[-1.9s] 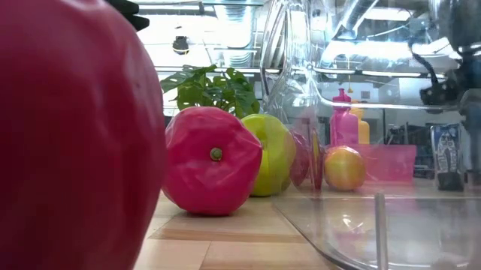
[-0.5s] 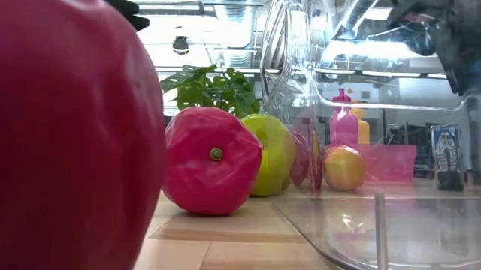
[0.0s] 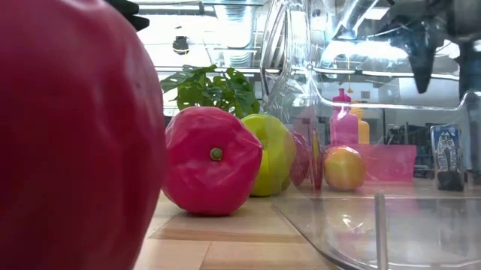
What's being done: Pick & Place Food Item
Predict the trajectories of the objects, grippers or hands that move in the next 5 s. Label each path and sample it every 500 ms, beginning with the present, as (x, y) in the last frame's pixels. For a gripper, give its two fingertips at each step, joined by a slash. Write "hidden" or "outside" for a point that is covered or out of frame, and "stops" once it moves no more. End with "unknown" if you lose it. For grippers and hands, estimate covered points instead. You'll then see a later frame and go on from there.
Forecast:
blue tuna can: (447, 157) (447, 157) (447, 157) (447, 157) (446, 157) (444, 156) (445, 147) (435, 107) (412, 43) (408, 9) (427, 17)
robot's left gripper: (150, 16)/(141, 4) (150, 16)/(141, 4) (150, 16)/(141, 4) (150, 16)/(141, 4) (150, 16)/(141, 4) (150, 16)/(141, 4) (150, 16)/(141, 4) (150, 16)/(141, 4) (150, 16)/(141, 4) (150, 16)/(141, 4) (152, 2)/outside
robot's right gripper: (425, 97)/(479, 105) (416, 129)/(476, 129) (417, 142)/(475, 140) (416, 176)/(470, 169) (424, 184)/(471, 176) (438, 182)/(457, 178) (441, 180)/(459, 176) (435, 137)/(452, 133) (389, 66)/(406, 67) (383, 32)/(403, 40) (417, 29)/(439, 39)

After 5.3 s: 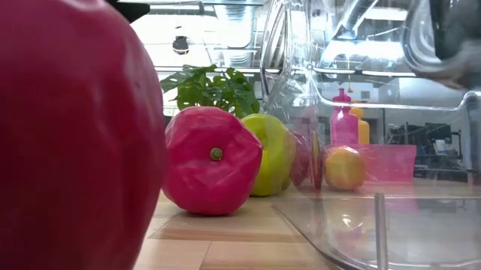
blue tuna can: (449, 38) (439, 43) (454, 79) (466, 99) (476, 124) (479, 142) (476, 149) (471, 146) (458, 143) (454, 184) (454, 184)
robot's right gripper: (446, 66)/(472, 75) (423, 74)/(448, 82) (447, 128)/(475, 131) (472, 133)/outside outside outside (461, 197)/outside (449, 142)/outside (438, 139)/outside (438, 139)/outside (318, 110)/(363, 132)

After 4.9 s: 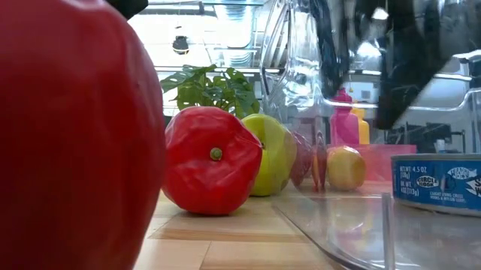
blue tuna can: (454, 184) (454, 184) (454, 184) (476, 184) (479, 183) hidden hidden hidden hidden hidden hidden
clear plastic bin: (401, 127) (401, 127) (401, 127) (401, 127) (401, 127) (415, 125) (447, 119) (462, 116) (462, 116) (453, 116) (447, 116)
robot's right gripper: (329, 107)/(381, 134) (323, 130)/(325, 130) (365, 165)/(366, 165) (416, 171)/(416, 171) (455, 147)/(455, 147) outside outside outside outside outside (435, 140)/(435, 140)

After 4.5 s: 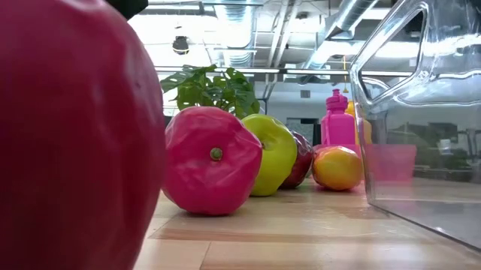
clear plastic bin: (453, 116) (447, 116) stops
robot's right gripper: outside (435, 140)/(435, 140) (408, 118)/(408, 118) (427, 125)/(427, 125) outside outside outside (367, 21)/(367, 21) (371, 52)/(371, 52) (352, 68)/(352, 68) (343, 110)/(343, 110)

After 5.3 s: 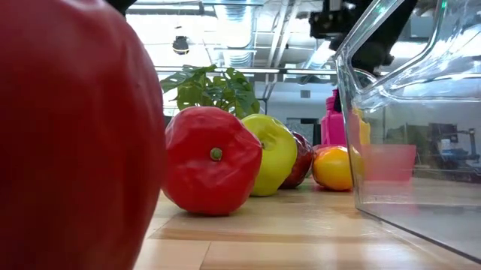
robot's left gripper: outside outside outside outside outside outside (167, 21)/(158, 4) (189, 21)/(183, 4) (215, 38)/(210, 23) (214, 54)/(203, 25) (225, 63)/(210, 29)
robot's right gripper: (336, 112)/(336, 112) (329, 88)/(329, 88) (308, 85)/(308, 85) (298, 72)/(298, 72) (323, 79)/(323, 79) (337, 81)/(337, 81) (342, 62)/(341, 62) (354, 38)/(354, 38) stops

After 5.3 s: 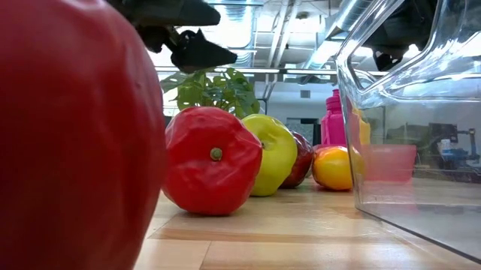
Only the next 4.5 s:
green apple: (258, 155) (259, 155) (260, 155) (238, 154) (225, 153) (223, 140) (203, 79) (156, 45) hidden hidden
robot's left gripper: (236, 56)/(221, 19) (264, 96)/(261, 67) (262, 135)/(265, 118) (248, 153)/(252, 143) (234, 164)/(234, 162) (234, 164)/(232, 160) (221, 82)/(223, 61) (147, 60)/(162, 44) (107, 82)/(127, 83) (123, 104)/(143, 108)

